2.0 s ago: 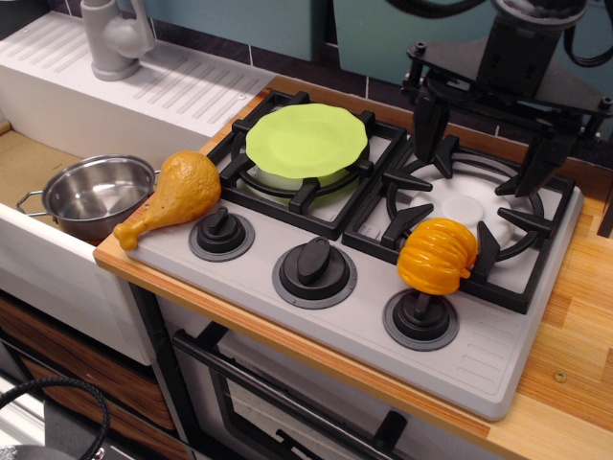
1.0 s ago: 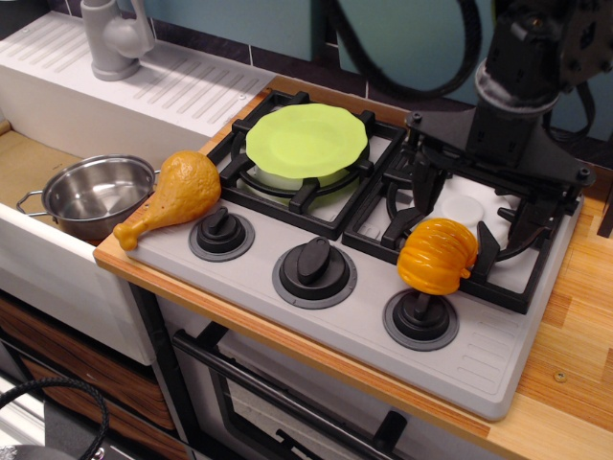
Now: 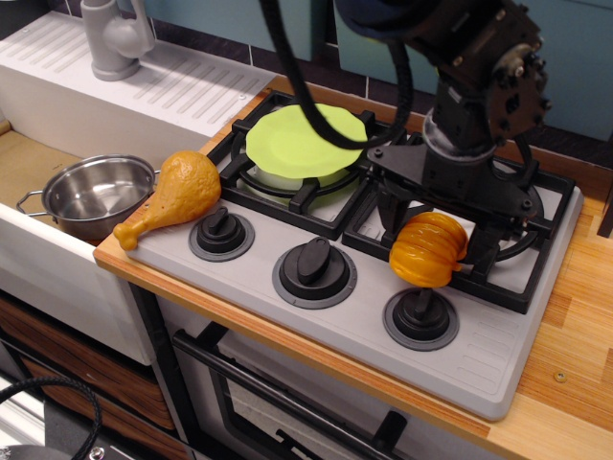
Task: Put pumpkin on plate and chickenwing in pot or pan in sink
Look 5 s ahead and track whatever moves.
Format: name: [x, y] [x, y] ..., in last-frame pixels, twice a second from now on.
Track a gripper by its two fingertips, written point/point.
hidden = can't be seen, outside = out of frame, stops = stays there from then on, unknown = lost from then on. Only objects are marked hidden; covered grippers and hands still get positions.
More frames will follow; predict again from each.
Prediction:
orange toy pumpkin: [428, 249] [435, 251] [445, 252] [424, 214] [388, 154] [345, 118] [328, 109] [309, 120] [324, 126] stops
black robot gripper: [391, 236]/[473, 265] [397, 245]/[476, 270] [406, 241]/[486, 271] [386, 202]/[463, 233] [356, 142]/[424, 172] [322, 109]/[379, 138] [306, 100]/[356, 127] [288, 101]/[340, 128] [328, 103]/[385, 132] [316, 83]/[377, 114] [329, 72]/[389, 109]

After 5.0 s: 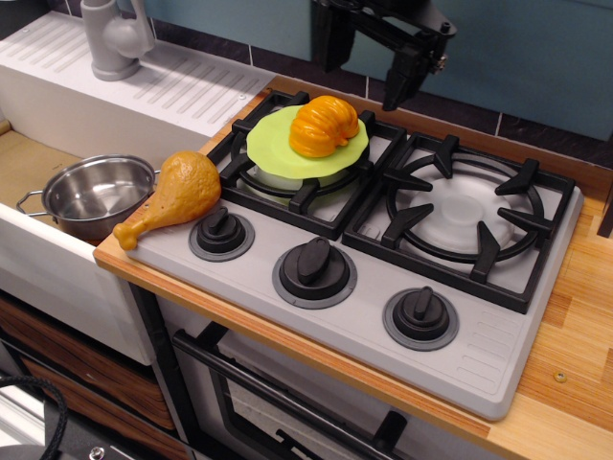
toy chicken drumstick: [175, 195] [175, 195] [175, 195] [175, 195] [175, 195] [175, 195] [175, 195] [169, 198] [162, 200] [150, 169] [133, 116]
black robot gripper: [329, 72]/[389, 109] [280, 64]/[337, 103] [215, 57]/[267, 97] [166, 78]/[224, 109] [149, 119]/[213, 149] [151, 139]/[214, 166] [153, 159]/[215, 183] [148, 175]/[209, 197] [144, 192]/[203, 211] [132, 165]/[192, 186] [117, 109]/[178, 135]

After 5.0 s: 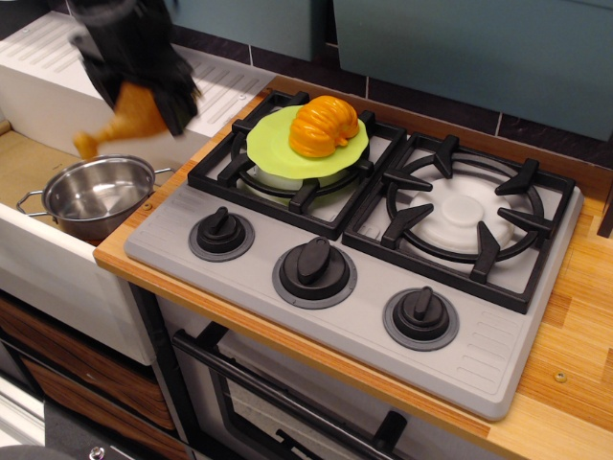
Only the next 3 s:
toy chicken drumstick: [133, 116] [118, 107] [97, 156] [97, 192] stops
black robot gripper: [117, 109]/[178, 135] [104, 99]/[159, 125] [84, 147]/[137, 168] [77, 181]/[127, 192] [71, 166]/[123, 177] [48, 68]/[106, 85] [47, 29]/[106, 47]

